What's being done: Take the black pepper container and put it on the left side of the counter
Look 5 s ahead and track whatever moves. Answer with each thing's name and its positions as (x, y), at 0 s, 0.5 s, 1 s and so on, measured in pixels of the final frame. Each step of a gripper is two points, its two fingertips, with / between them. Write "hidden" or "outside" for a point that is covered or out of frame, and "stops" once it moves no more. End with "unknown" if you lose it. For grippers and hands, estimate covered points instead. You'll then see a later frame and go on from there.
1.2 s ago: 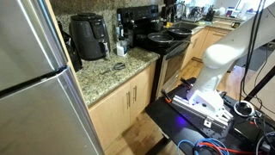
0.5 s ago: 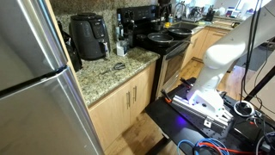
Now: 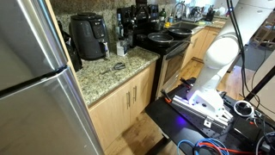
clear pepper container with black cap: (125, 42) (125, 42) (125, 42) (125, 42) (125, 42) (125, 42) (125, 42) (125, 42) (126, 42) (126, 41) (133, 31)
gripper: (147, 22)/(137, 24) (145, 24)/(134, 25) (138, 28)/(127, 26) (135, 30)/(125, 28) (130, 31)/(121, 27) (130, 31)/(123, 27) (130, 34)/(122, 29) (130, 38)/(123, 35) (129, 39)/(124, 37) (129, 38)/(125, 36) (137, 27)/(131, 25)

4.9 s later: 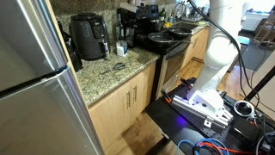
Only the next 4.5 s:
clear pepper container with black cap: (130, 32) (140, 29) (137, 32) (128, 41) (119, 51) (105, 57) (97, 65) (93, 70) (89, 71) (88, 71)
gripper: (133, 29)/(128, 26) (148, 23)/(142, 22) (145, 26)/(139, 25) (129, 33)/(121, 33) (124, 40)/(115, 41) (103, 50)/(94, 51) (104, 57)/(95, 58) (94, 62)/(85, 64) (92, 63)/(83, 65) (92, 64)/(79, 67)

